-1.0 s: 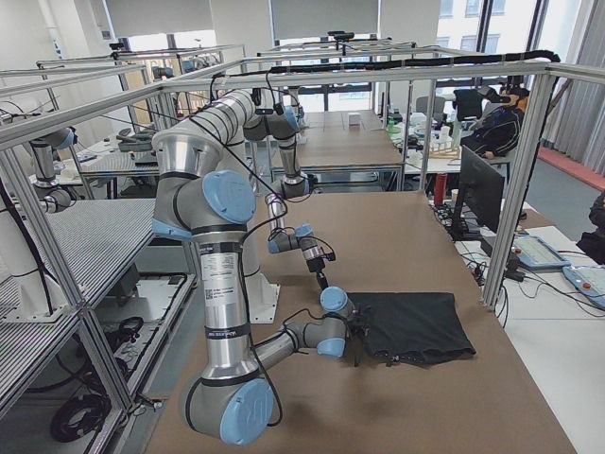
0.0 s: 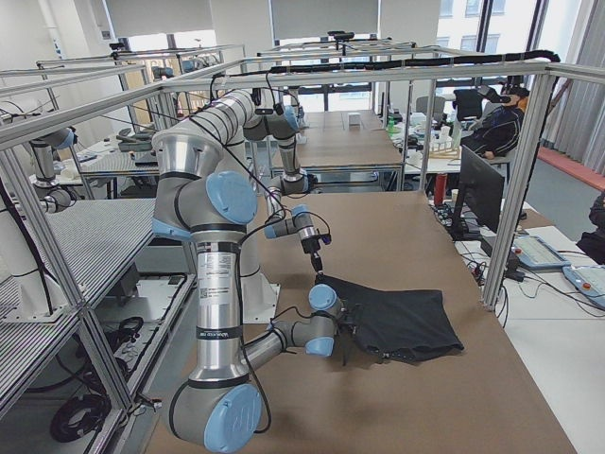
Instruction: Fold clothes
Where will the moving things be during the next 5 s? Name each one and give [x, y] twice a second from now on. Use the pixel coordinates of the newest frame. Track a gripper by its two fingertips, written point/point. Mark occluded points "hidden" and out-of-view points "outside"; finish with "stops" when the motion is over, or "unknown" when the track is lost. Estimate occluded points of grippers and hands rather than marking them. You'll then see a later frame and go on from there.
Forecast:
black T-shirt: [392, 321] [373, 322] [363, 324] [369, 327] [374, 328] [379, 328] stops
left gripper: [345, 347]/[341, 349] [322, 341]/[318, 343] [316, 338]/[312, 340] [341, 341]/[337, 343] [358, 341]/[354, 343] [375, 342]/[371, 344] [386, 340]/[382, 342] [382, 330]/[379, 332] [379, 320]/[375, 322] [378, 322]/[375, 324] [379, 330]/[375, 332]
right gripper: [322, 274]/[319, 275] [316, 268]/[312, 268] [318, 261]/[314, 262] [338, 258]/[334, 259] [358, 262]/[354, 263] [379, 266]/[375, 267] [395, 267]/[391, 269] [402, 261]/[398, 263] [409, 255]/[404, 257] [409, 247]/[404, 248] [405, 237]/[401, 239]

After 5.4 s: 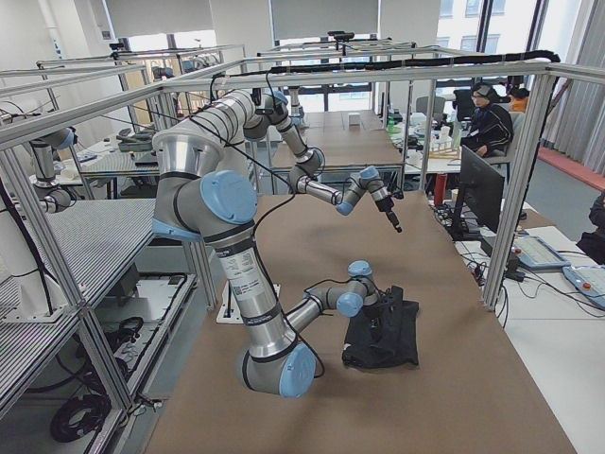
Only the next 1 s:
black T-shirt: [382, 330] [398, 339] [406, 343]
left gripper: [379, 336]/[375, 338] [426, 347]/[422, 349] [459, 352]/[454, 354]

